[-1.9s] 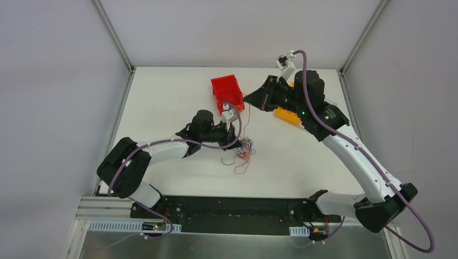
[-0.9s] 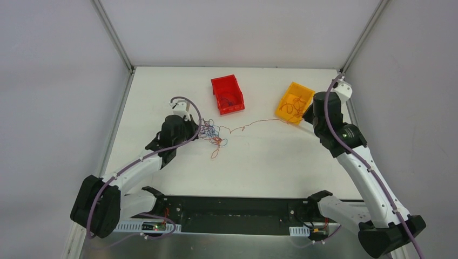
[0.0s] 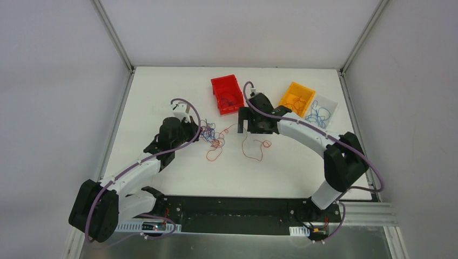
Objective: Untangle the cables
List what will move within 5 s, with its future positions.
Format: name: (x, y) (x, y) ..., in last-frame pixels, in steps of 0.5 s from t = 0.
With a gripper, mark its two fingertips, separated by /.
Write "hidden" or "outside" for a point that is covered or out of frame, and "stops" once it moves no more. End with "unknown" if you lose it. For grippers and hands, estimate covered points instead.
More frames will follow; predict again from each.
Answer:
orange cable: (249, 142) (249, 142) (249, 144) (256, 137) (267, 123) (284, 96) (297, 75) (298, 90) (294, 105) stops
dark purple cable: (207, 131) (207, 131) (207, 131) (206, 130) (200, 130) (194, 131) stops
robot's left gripper: (202, 128)/(202, 128) (202, 128)/(202, 128) (202, 128)/(202, 128) (202, 128)/(202, 128) (186, 130)/(186, 130) (186, 129)/(186, 129) (188, 128)/(188, 128) stops
robot's right gripper: (240, 131)/(259, 131) (234, 127)/(251, 133) (225, 129)/(243, 130) (241, 131)/(241, 131) (288, 101)/(288, 101) (297, 70)/(297, 70) (313, 58)/(313, 58) (315, 75)/(315, 75) (311, 99)/(311, 99) (300, 103)/(301, 103) (296, 90)/(309, 95)

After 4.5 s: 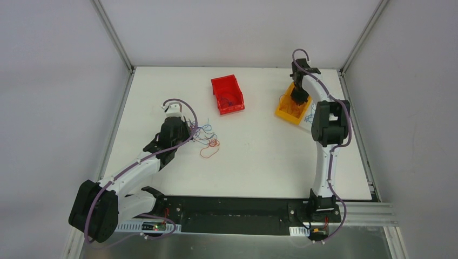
orange cable: (210, 147) (210, 147) (214, 147) (220, 152) (221, 154) (222, 155) (222, 155) (224, 150) (266, 129) (289, 129) (282, 124)
blue cable: (204, 133) (204, 133) (210, 134) (221, 139) (224, 141) (225, 142) (225, 142) (229, 139) (273, 127) (305, 119) (301, 115)
dark purple cable: (195, 131) (195, 131) (202, 132) (217, 133) (221, 134) (223, 136) (223, 135) (214, 130) (210, 129) (223, 126) (253, 130)
robot's left gripper: (190, 128)/(190, 128) (190, 128)/(190, 128) (198, 127)/(198, 127) (213, 129)/(213, 129) (220, 130)/(220, 130) (220, 131)/(220, 131) (220, 131)/(220, 131) (208, 127)/(208, 127) (188, 129)/(188, 129) (189, 127)/(189, 127) (186, 129)/(200, 129)
robot's right gripper: (299, 104)/(301, 104) (297, 88)/(310, 94) (272, 104)/(286, 109) (252, 133)/(264, 134) (236, 133)/(244, 131) (231, 140)/(238, 137) (225, 142)/(230, 139) (234, 137)/(234, 137) (277, 117)/(277, 117) (296, 122)/(296, 122) (299, 112)/(299, 112)

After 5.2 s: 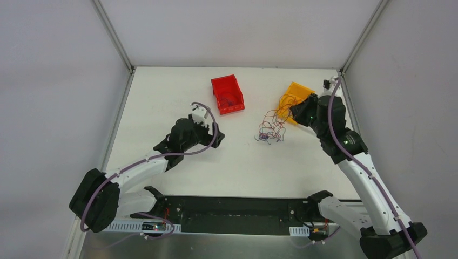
orange cable: (276, 119) (271, 103) (264, 98) (261, 92) (260, 87) (290, 73) (317, 85) (305, 115) (286, 137) stops
blue cable: (293, 114) (281, 86) (273, 75) (270, 70) (268, 65) (303, 46) (333, 59) (310, 95) (263, 137) (246, 146) (243, 148)
dark purple cable: (270, 134) (268, 132) (256, 136) (258, 128) (248, 122) (242, 109) (229, 111) (216, 118) (213, 129) (214, 130) (206, 134)
robot's left gripper: (210, 128)/(224, 134) (233, 118)/(246, 126) (252, 113)/(262, 123) (236, 117)/(249, 127) (240, 110)/(252, 119) (234, 120)/(236, 121) (204, 126)/(204, 126) (189, 131)/(190, 131) (205, 128)/(207, 129) (213, 123)/(215, 123) (198, 128)/(201, 128)
robot's right gripper: (292, 107)/(292, 107) (286, 82)/(286, 82) (278, 71)/(278, 71) (276, 66)/(276, 66) (268, 63)/(268, 63) (319, 32)/(319, 32) (336, 50)/(336, 50) (342, 75)/(342, 75) (260, 125)/(275, 126) (234, 132)/(248, 128) (241, 147)/(260, 147)

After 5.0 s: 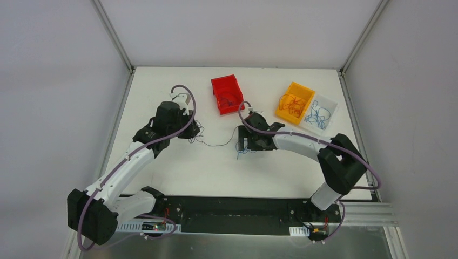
blue cable: (243, 148) (247, 146) (277, 116) (313, 114) (317, 114) (318, 113) (320, 110) stops
dark purple cable: (205, 134) (206, 136) (217, 135) stops
robot's right gripper: (242, 148)/(261, 147) (252, 148)/(252, 148) (286, 116)/(286, 116) (322, 106)/(322, 106) (323, 102)/(333, 115) (307, 99)/(322, 113) (275, 126)/(293, 134) (268, 134)/(285, 139) (278, 129)/(297, 134) (285, 135)/(301, 144) (296, 132)/(296, 132)

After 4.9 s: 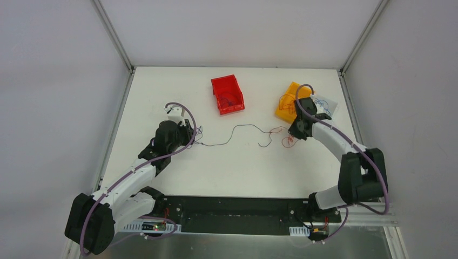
orange cable: (286, 137) (290, 134) (293, 131) (288, 123) (273, 107) (274, 95) (275, 91) (292, 90) (311, 97) (309, 97) (301, 96)
dark purple cable: (217, 135) (218, 141) (219, 146) (219, 150) (218, 150) (215, 149) (215, 150) (211, 144) (206, 144) stops
robot's left gripper: (192, 130)/(196, 131) (181, 131)/(184, 131) (161, 133)/(163, 133) (190, 130)/(207, 133) (205, 131)/(219, 140) (228, 120)/(240, 135) (243, 120)/(252, 132) (228, 123)/(228, 123) (194, 127)/(194, 127) (190, 125)/(190, 125) (189, 124)/(189, 124)
robot's right gripper: (294, 135)/(294, 135) (327, 124)/(327, 124) (337, 125)/(337, 125) (288, 116)/(288, 116) (276, 96)/(276, 96) (277, 81)/(277, 81) (278, 77)/(278, 77) (305, 77)/(305, 77) (335, 89)/(335, 89) (308, 88)/(308, 88) (308, 82)/(308, 82)

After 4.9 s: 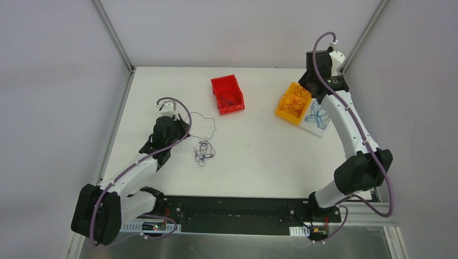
orange cable: (301, 96) (296, 102) stops
dark purple cable: (204, 145) (204, 145) (204, 145) (206, 143) (213, 141) (223, 140) (232, 136) (235, 136) (237, 142) (245, 143) (238, 144)
robot's left gripper: (189, 124)/(189, 124) (189, 124)/(189, 124) (189, 124)/(189, 124) (199, 122)/(199, 122) (212, 87)/(212, 87) (234, 70)/(234, 70) (217, 98)/(218, 98) (222, 119)/(223, 119) (228, 123)/(232, 124) (237, 126)/(239, 129) (240, 127)/(241, 131)
robot's right gripper: (308, 82)/(308, 82) (299, 90)/(299, 90) (291, 101)/(298, 106) (262, 101)/(278, 106) (233, 141)/(245, 136) (223, 136)/(233, 127) (232, 127)/(232, 127) (227, 120)/(227, 120) stops

